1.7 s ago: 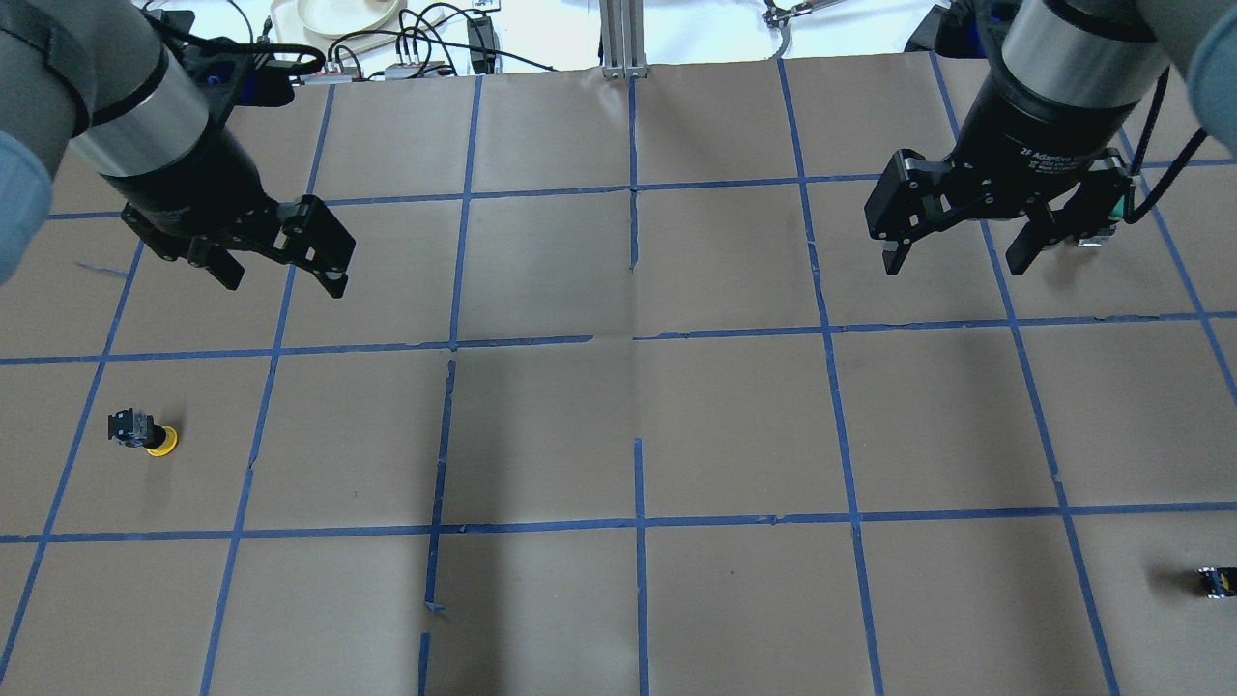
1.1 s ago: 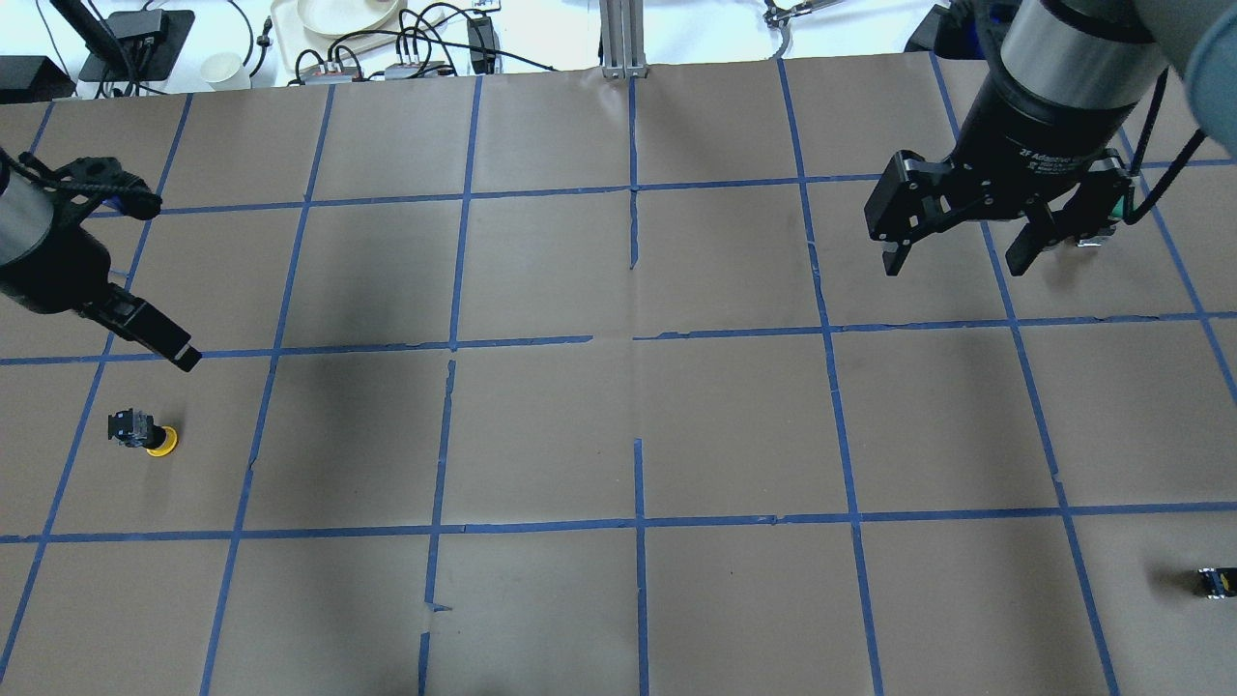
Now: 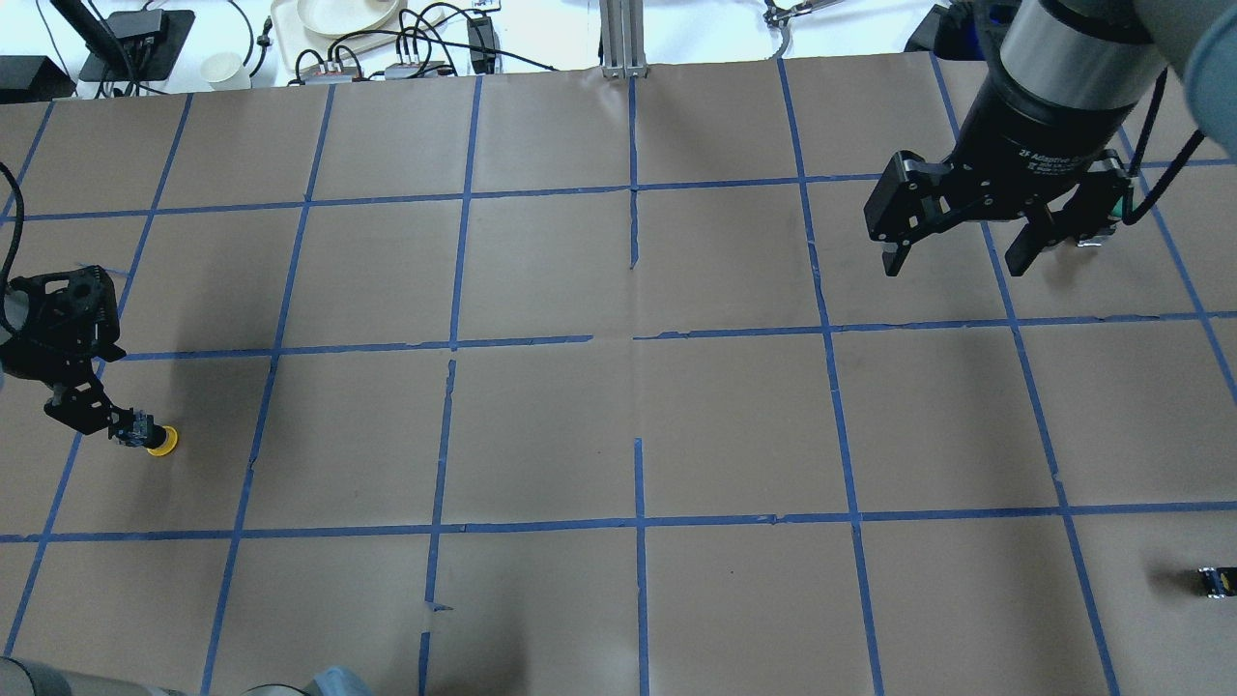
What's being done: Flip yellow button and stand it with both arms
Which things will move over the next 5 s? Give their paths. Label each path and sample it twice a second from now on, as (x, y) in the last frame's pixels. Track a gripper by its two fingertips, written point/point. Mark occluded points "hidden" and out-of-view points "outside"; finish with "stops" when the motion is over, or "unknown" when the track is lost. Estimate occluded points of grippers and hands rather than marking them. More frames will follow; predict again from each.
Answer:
yellow push button: (141, 433) (141, 433) (141, 433) (141, 433) (147, 431) (153, 428) (204, 403) (311, 344) (430, 271) (519, 210) (545, 183)
robot's left gripper: (121, 360)/(129, 420) (119, 389)/(125, 451) (127, 394)/(133, 454) (131, 394)/(136, 453) (133, 400)/(137, 449) (140, 413)/(142, 440) (180, 391)/(186, 415) (285, 335)/(292, 347) (415, 274)/(417, 269) (514, 213)/(513, 194) (533, 194)/(532, 171)
robot's right gripper: (893, 269)/(1008, 269) (894, 269)/(1008, 269) (896, 276)/(1009, 275) (894, 291)/(1007, 290) (892, 296)/(1004, 296) (892, 297)/(1004, 297) (889, 296)/(1000, 297) (813, 253)/(914, 299) (746, 192)/(812, 282) (691, 145)/(730, 253) (655, 108)/(680, 225)

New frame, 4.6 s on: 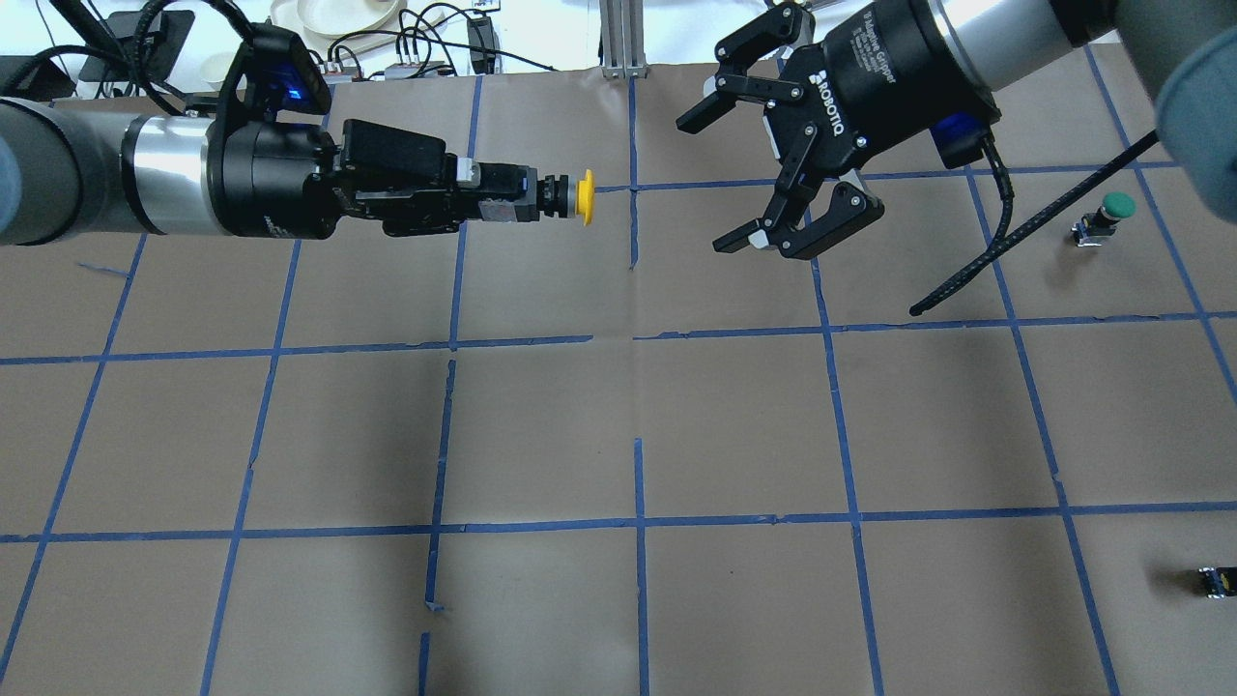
yellow push button: (537, 195) (548, 178) (553, 174) (555, 174) (555, 174) (553, 171) (555, 168) (584, 170) (708, 212) (794, 257) (927, 275)
robot's left gripper: (524, 203)/(523, 182) (536, 189)/(535, 165) (543, 185)/(542, 160) (543, 185)/(542, 160) (543, 185)/(542, 160) (543, 185)/(542, 160) (542, 185)/(541, 159) (524, 198)/(519, 138) (488, 260)/(498, 213) (402, 306)/(447, 280) (345, 293)/(420, 280)
robot's right gripper: (683, 136)/(717, 247) (645, 102)/(669, 220) (621, 97)/(642, 212) (604, 106)/(625, 216) (589, 114)/(607, 216) (586, 139)/(597, 202) (585, 143)/(594, 192) (613, 143)/(622, 191) (732, 179)/(751, 222) (879, 248)/(918, 274) (1034, 265)/(1077, 274)

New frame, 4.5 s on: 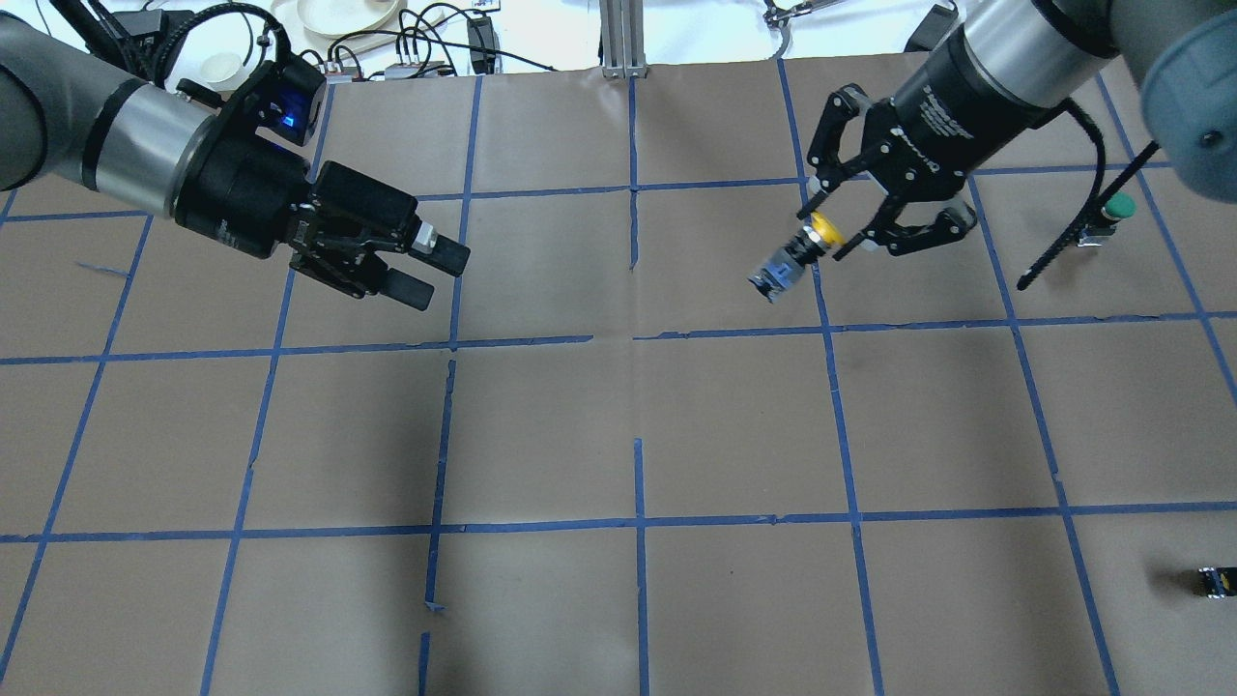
yellow push button: (794, 257) (928, 275) (1062, 293) (1171, 312) (1171, 334) (1171, 356) (1166, 370) (1166, 379) (1159, 384) stops
robot's left gripper: (401, 306)/(447, 280) (345, 293)/(420, 280) (317, 267)/(413, 274) (301, 256)/(397, 257) (290, 253)/(385, 249) stops
robot's right gripper: (880, 249)/(919, 274) (1036, 265)/(1078, 274) (1113, 263)/(1156, 260) (1167, 284)/(1202, 270) (1179, 326)/(1204, 305) (1174, 354)/(1194, 329) (1173, 367)/(1189, 343) (1173, 377)/(1188, 352) (1166, 383)/(1181, 359) (1166, 394)/(1198, 346) (1193, 371)/outside

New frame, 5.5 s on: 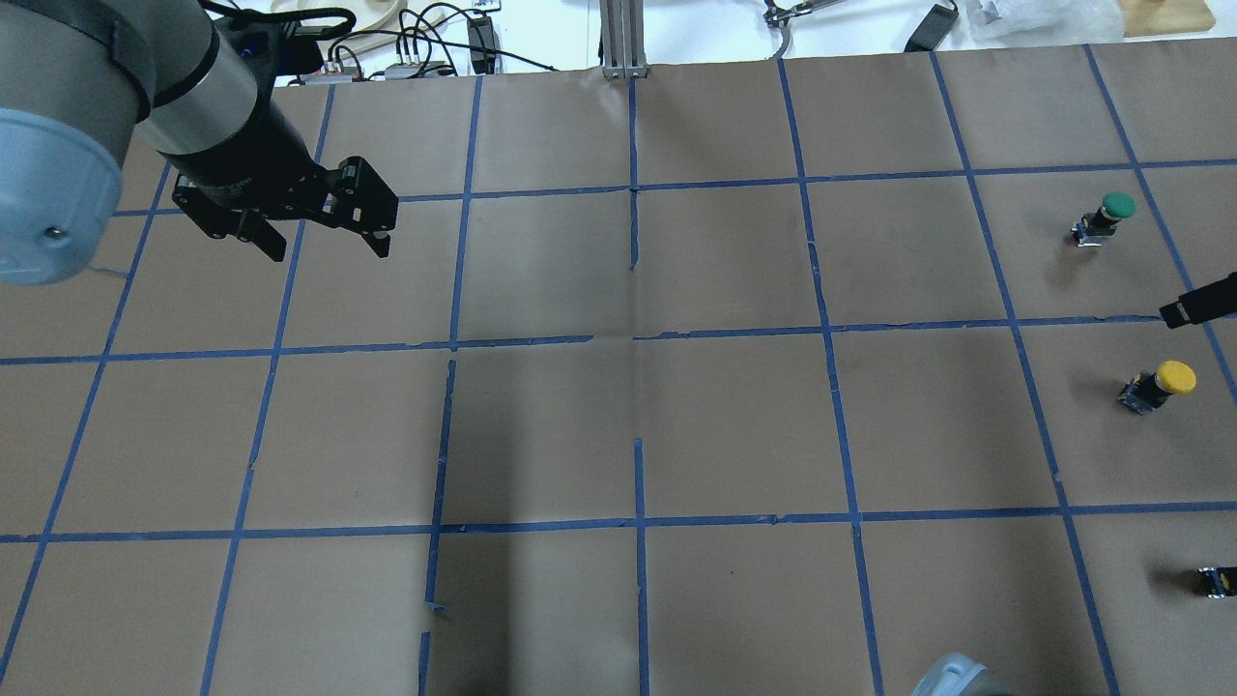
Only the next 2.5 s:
robot's right gripper: (1175, 319)/outside (1074, 246)/(1170, 254) (976, 231)/(1089, 244) (878, 253)/(990, 265) (864, 274)/(976, 282) (886, 284)/(1000, 291)

